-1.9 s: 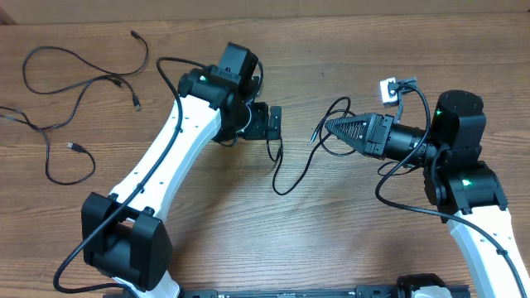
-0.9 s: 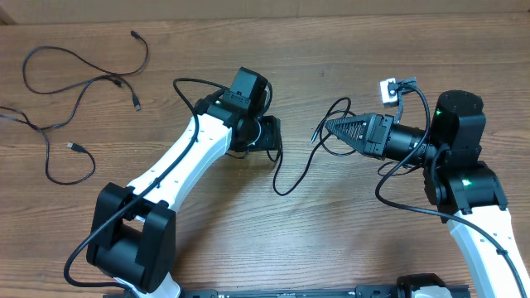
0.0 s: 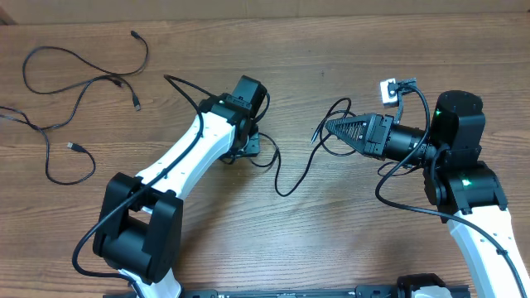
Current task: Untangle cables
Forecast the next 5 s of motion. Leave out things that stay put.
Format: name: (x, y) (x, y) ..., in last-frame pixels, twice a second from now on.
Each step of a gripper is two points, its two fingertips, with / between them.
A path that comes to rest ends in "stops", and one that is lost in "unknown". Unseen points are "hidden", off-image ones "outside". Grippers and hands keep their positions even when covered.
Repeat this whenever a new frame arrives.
black USB cable: (303, 151) (304, 150) (304, 148) (305, 146) (301, 147) (288, 155) (292, 156) (301, 154) (298, 149) (296, 148) (293, 150)
robot's left gripper: (227, 149)/(245, 148) (187, 155)/(203, 152) (214, 140)/(240, 133) (233, 152)/(257, 144) (221, 160)/(244, 153) (174, 154)/(199, 147) (166, 133)/(191, 126) (182, 105)/(208, 95) (204, 112)/(232, 104) (217, 135)/(257, 126) (215, 146)/(247, 142)
robot's right gripper: (329, 126)/(329, 126) (331, 123)/(331, 123) (333, 120)/(333, 120) (333, 120)/(333, 120) (333, 120)/(333, 120) (342, 121)/(342, 121) (368, 128)/(368, 128) (360, 131)/(360, 131) (344, 126)/(344, 126) stops

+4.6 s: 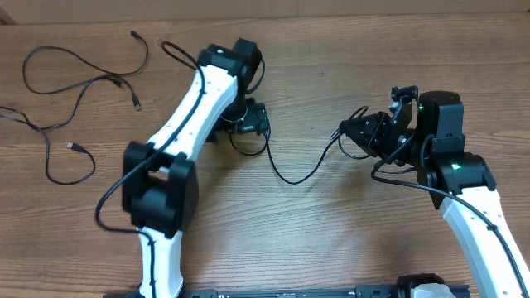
black USB cable: (296, 148) (292, 151) (288, 154) (285, 152) (284, 157) (285, 160) (292, 156) stops
robot's left gripper: (217, 140)/(256, 132) (212, 145)/(241, 142) (176, 144)/(198, 147) (144, 138)/(164, 139) (138, 118)/(154, 113) (161, 110)/(162, 110) (153, 120)/(177, 109) (152, 122)/(181, 110) stops
robot's right gripper: (343, 126)/(343, 126) (343, 126)/(343, 126) (345, 126)/(345, 126) (362, 126)/(362, 126) (357, 121)/(357, 121) (343, 121)/(343, 121) (351, 123)/(352, 124) (356, 128)/(369, 137) (340, 144)/(352, 152) (327, 148)/(342, 155) (328, 154)/(334, 157)

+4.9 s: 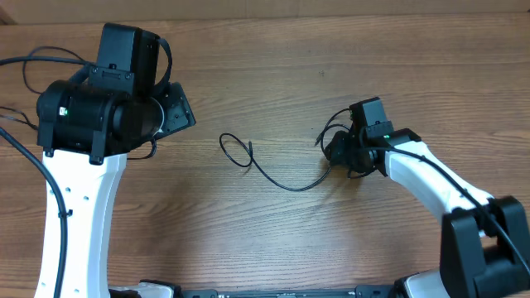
black USB cable: (295, 154) (290, 148) (289, 143) (304, 146) (318, 149) (317, 150) (316, 150) (313, 147) (310, 143) (308, 143) (306, 140)
robot's left gripper: (150, 125)/(183, 110) (151, 126)/(189, 110) (172, 124)/(209, 112) (206, 113)/(241, 104) (238, 109)/(270, 107) (274, 101)/(309, 106) (315, 112)/(339, 125) (296, 105)/(317, 114) (312, 121)/(330, 134) (312, 111)/(341, 126) (275, 103)/(315, 107)
robot's right gripper: (328, 153)/(340, 158) (311, 154)/(311, 154) (292, 118)/(292, 118) (305, 125)/(305, 125) (305, 130)/(305, 130) (305, 131)/(305, 131) (305, 131)/(305, 131) (300, 124)/(300, 124) (300, 119)/(300, 119) stops

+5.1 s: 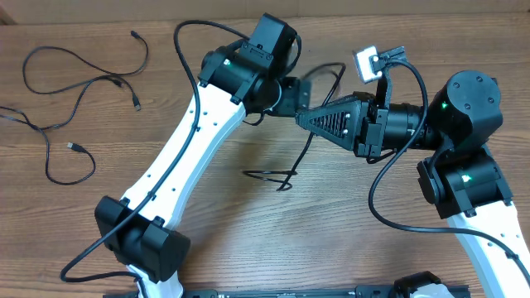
black USB cable: (306, 139) (305, 126) (280, 134) (273, 132) (269, 126) (265, 120) (273, 121) (282, 116) (305, 114) (320, 126) (322, 133)
robot's left gripper: (262, 102)/(303, 103) (209, 108)/(247, 100) (171, 122)/(204, 111) (146, 126)/(180, 115) (122, 133)/(163, 115) (109, 146)/(148, 121) (148, 138)/(188, 116) (108, 147)/(148, 122) (103, 146)/(143, 122) (112, 142)/(151, 117) (214, 119)/(251, 112)
robot's right gripper: (300, 119)/(300, 119) (300, 119)/(300, 119) (306, 110)/(306, 110) (313, 113)/(313, 113) (326, 109)/(326, 109) (338, 106)/(338, 106) (350, 110)/(350, 110) (378, 108)/(378, 108) (397, 111)/(397, 111) (385, 106)/(385, 106) (356, 107)/(356, 107)

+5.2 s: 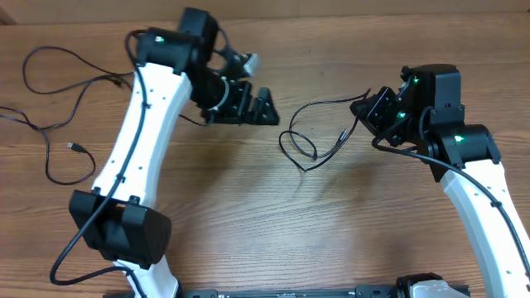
black USB cable: (319, 134) (317, 135) (315, 136) (314, 136) (312, 137) (311, 138) (303, 133) (232, 119) (241, 137) (191, 161) (153, 175)
robot's left gripper: (246, 120)/(280, 121) (295, 122)/(323, 140) (317, 122)/(343, 141) (322, 126)/(343, 141) (327, 126)/(339, 134) (334, 128)/(334, 129) (321, 117)/(321, 117) (257, 84)/(258, 84) (254, 93)/(254, 93) (168, 116)/(168, 116) (152, 117)/(152, 117)
robot's right gripper: (353, 108)/(353, 108) (344, 108)/(344, 108) (335, 105)/(335, 105) (334, 105)/(334, 105) (334, 105)/(334, 105) (333, 105)/(334, 106) (326, 96)/(341, 114) (324, 90)/(345, 114) (326, 91)/(348, 115) stops

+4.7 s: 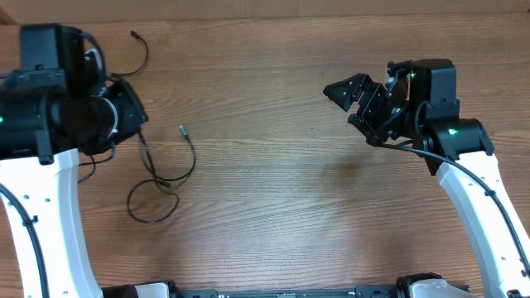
black USB cable: (157, 172) (150, 177) (144, 181) (126, 186) (93, 185) (85, 189) (73, 189) (70, 190) (66, 192) (70, 190) (60, 190)
robot's left gripper: (139, 119)/(139, 119) (163, 119)/(164, 119) (140, 139)/(141, 139) (83, 155)/(83, 155) (34, 153)/(39, 150) (14, 151)/(14, 150) outside/(34, 168) outside/(29, 191) outside/(17, 218) (14, 237)/(23, 228) outside
robot's right gripper: (326, 92)/(349, 117) (327, 93)/(349, 117) (327, 95)/(350, 118) (327, 95)/(351, 117) (329, 94)/(353, 117) (329, 95)/(355, 115) (329, 95)/(356, 114) (332, 97)/(360, 116) stops

